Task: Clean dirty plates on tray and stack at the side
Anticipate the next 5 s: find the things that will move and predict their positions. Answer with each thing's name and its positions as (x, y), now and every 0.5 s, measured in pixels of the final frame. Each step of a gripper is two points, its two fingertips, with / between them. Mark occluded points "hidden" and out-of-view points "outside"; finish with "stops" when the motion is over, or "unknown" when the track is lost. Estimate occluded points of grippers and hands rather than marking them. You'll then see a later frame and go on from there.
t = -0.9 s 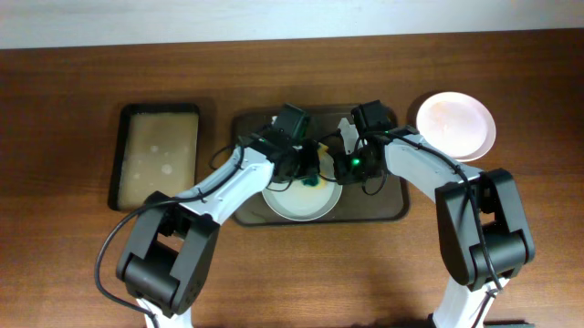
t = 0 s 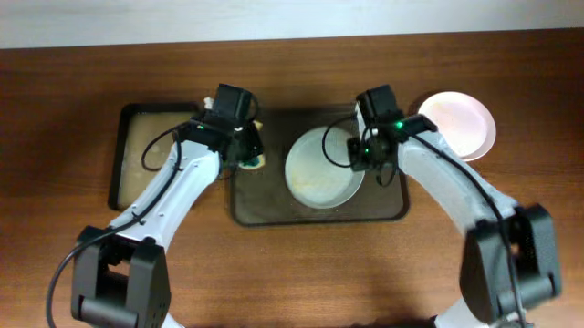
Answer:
white plate: (325, 168) (355, 122) (384, 124) (464, 119) (454, 125) stops
green and yellow sponge: (252, 148) (266, 161) (266, 165) (266, 165) (233, 155) (177, 152) (163, 154) stops
robot's left gripper: (245, 146)/(245, 146) (265, 158)/(266, 158) (265, 165)/(265, 165) (265, 165)/(265, 165) (244, 162)/(244, 162) (159, 151)/(160, 150) (140, 160)/(170, 137) (123, 163)/(162, 133) stops
robot's right gripper: (362, 156)/(362, 156) (380, 106)/(380, 106) (406, 118)/(406, 118) (503, 138)/(504, 138) (472, 128)/(490, 144) (399, 127)/(443, 138) (343, 160)/(391, 155) (362, 235)/(415, 215) (371, 237)/(425, 218) (435, 220)/(486, 223) (417, 201)/(462, 200)

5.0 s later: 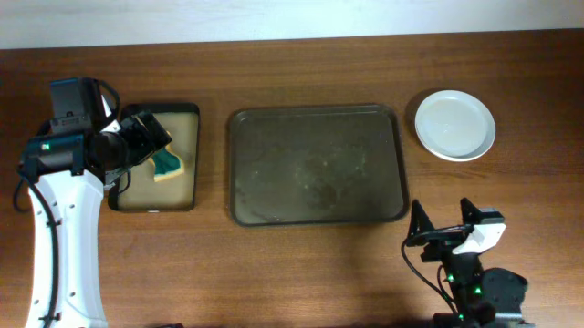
robot's left gripper: (124, 164)/(163, 133) (124, 164)/(163, 133) (124, 164)/(163, 133) (124, 169)/(163, 138) (152, 189)/(203, 183) (137, 210)/(187, 201) (134, 213)/(182, 203) (139, 210)/(190, 206) stops

